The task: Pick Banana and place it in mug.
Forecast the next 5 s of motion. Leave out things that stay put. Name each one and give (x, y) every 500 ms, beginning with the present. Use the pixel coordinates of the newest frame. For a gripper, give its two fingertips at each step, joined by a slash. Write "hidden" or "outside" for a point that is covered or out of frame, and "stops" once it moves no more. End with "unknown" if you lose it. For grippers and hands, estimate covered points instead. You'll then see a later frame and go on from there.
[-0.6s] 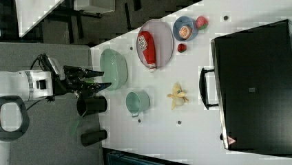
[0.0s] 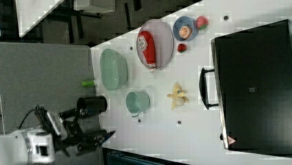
yellow peeled toy banana: (178, 96) (178, 96) (178, 96) (177, 96) (175, 96) (161, 95) (136, 93) (126, 98) (116, 103) (107, 107) (117, 106)
black robot gripper: (100, 110)/(115, 132) (130, 106)/(141, 121) (160, 103)/(167, 109) (177, 100)/(181, 102) (177, 98)/(180, 99) (164, 96)/(167, 97) (139, 96)/(142, 97) (129, 100)/(132, 102) (119, 104)/(122, 108) (109, 108)/(112, 113) (112, 106)/(118, 111)

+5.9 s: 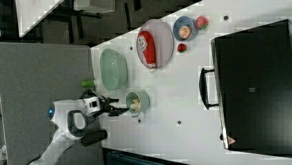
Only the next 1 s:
black robot gripper: (119, 100)/(129, 109) (109, 96)/(119, 110) (99, 91)/(109, 111)

